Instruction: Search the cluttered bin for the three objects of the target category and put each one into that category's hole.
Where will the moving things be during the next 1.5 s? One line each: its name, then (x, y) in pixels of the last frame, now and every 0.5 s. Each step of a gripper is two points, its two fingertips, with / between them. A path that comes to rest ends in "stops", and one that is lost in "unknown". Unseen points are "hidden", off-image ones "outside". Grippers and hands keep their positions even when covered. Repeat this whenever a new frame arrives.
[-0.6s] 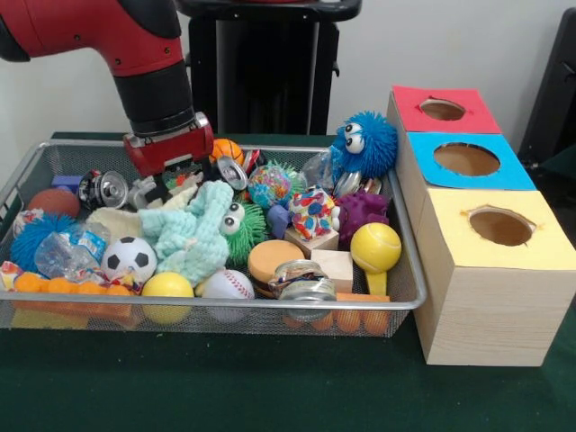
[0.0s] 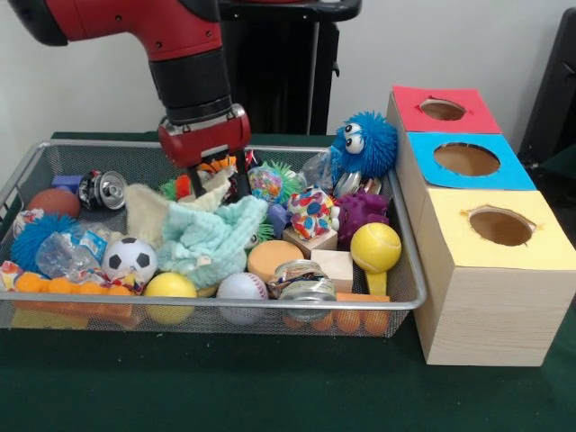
cream cloth: (173, 209) (180, 214) (183, 214) (184, 216)
crushed silver can: (229, 185) (209, 183) (207, 186) (219, 184)
gripper: (240, 203)/(211, 214) (262, 194)/(233, 205) (266, 194)/(235, 205) (258, 205)/(226, 216)

